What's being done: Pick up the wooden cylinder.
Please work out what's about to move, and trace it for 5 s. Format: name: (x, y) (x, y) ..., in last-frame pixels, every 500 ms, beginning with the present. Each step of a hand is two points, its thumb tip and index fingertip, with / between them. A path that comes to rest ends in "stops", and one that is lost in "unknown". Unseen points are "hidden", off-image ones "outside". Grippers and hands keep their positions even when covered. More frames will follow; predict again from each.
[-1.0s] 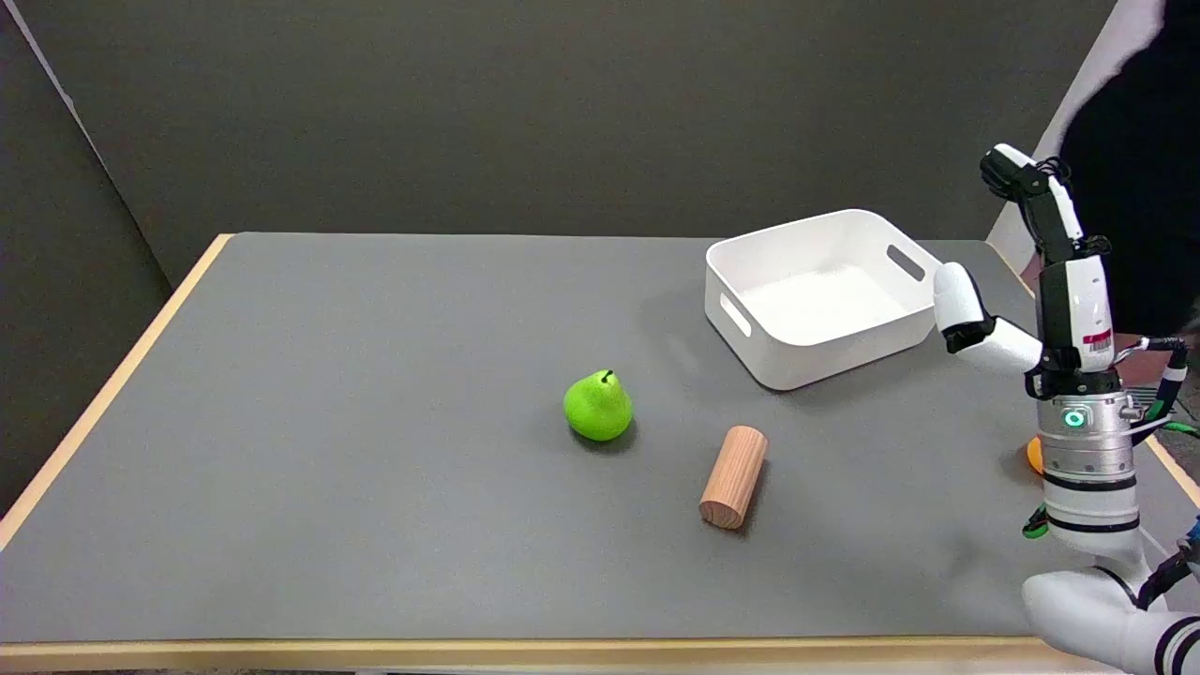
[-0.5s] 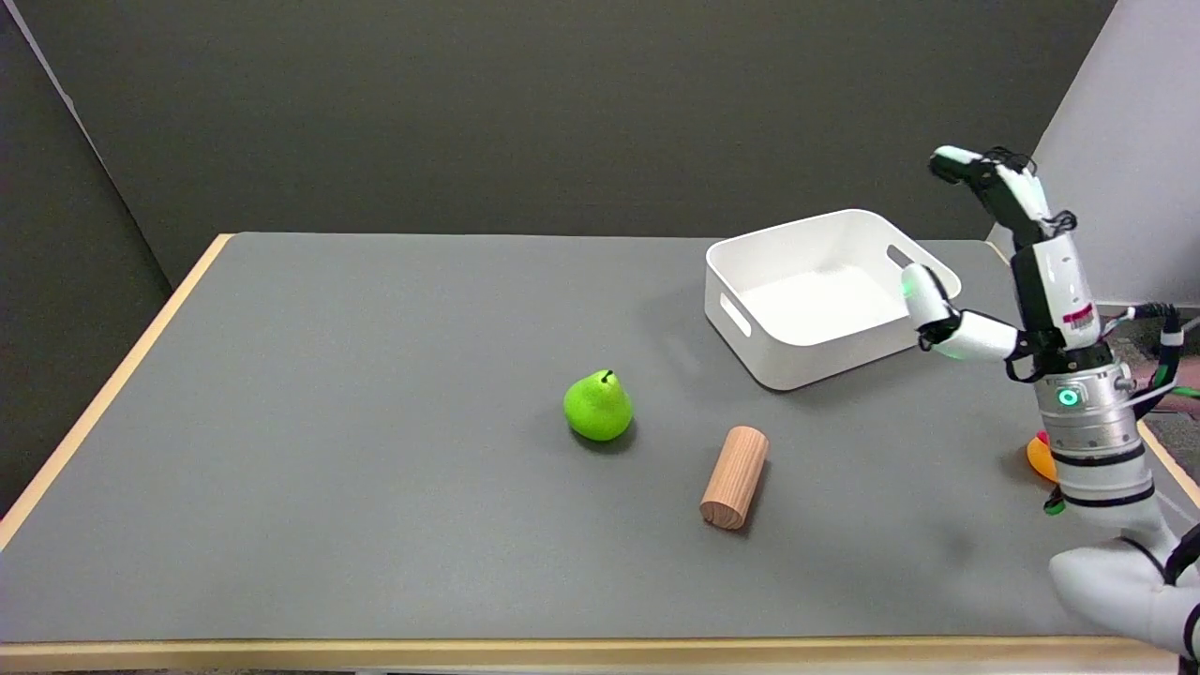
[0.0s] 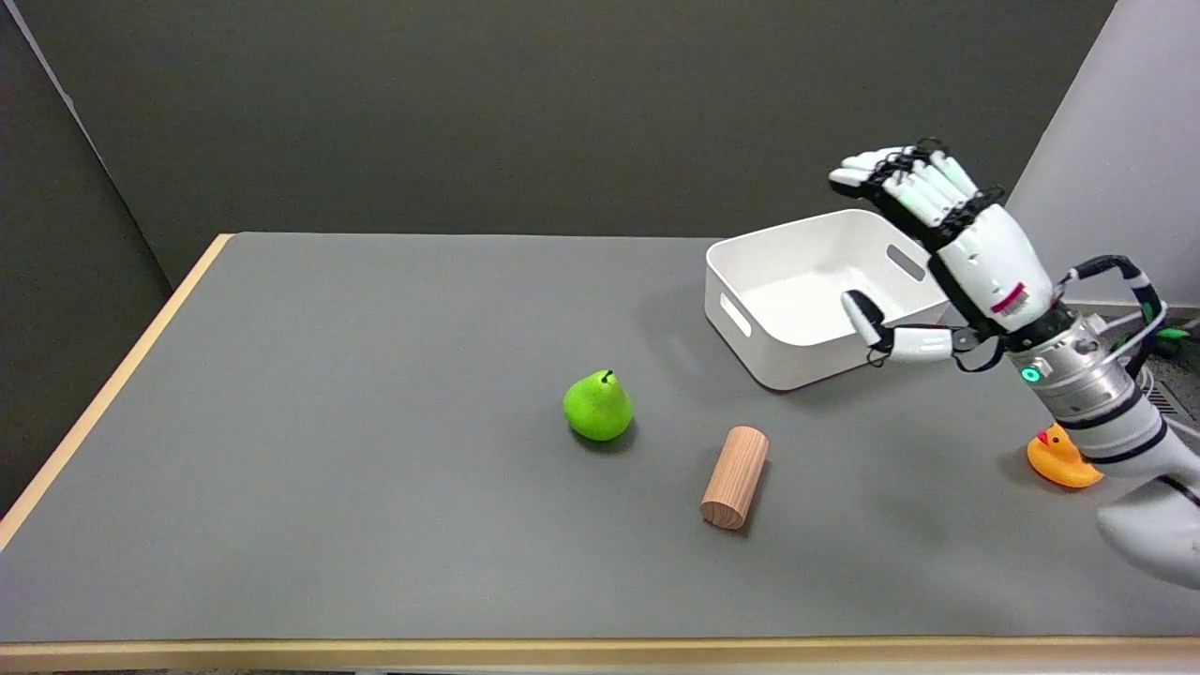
five-fingered robot hand: (848, 296)/(832, 182) (816, 349)/(780, 225) (808, 393)/(753, 283) (801, 437)/(726, 340) (792, 474)/(701, 390) (775, 482)/(683, 407) (763, 489)/(670, 422) (760, 494)/(667, 432) (756, 499)/(664, 443) (746, 491)/(666, 450) (741, 491)/(666, 454)

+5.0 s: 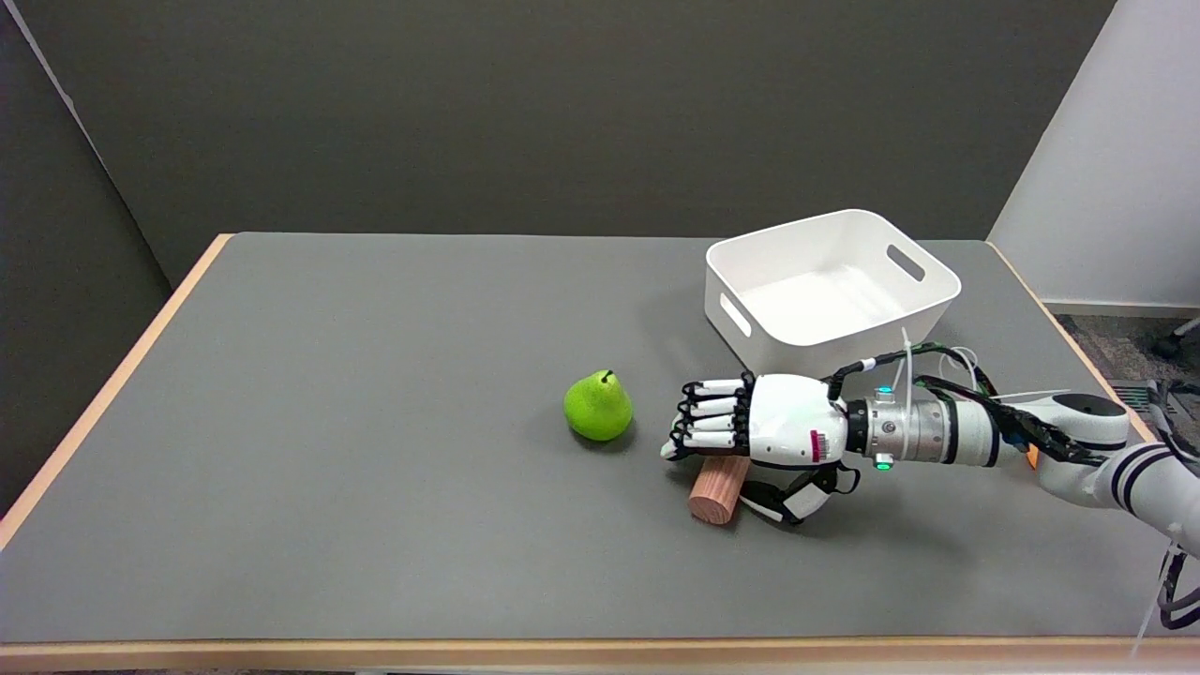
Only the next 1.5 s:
wooden cylinder: (724, 472) (722, 471) (720, 465) (711, 412)
five-fingered robot hand: (741, 491)/(666, 454) (733, 494)/(683, 454) (727, 494)/(692, 448) (718, 445)/(688, 398)

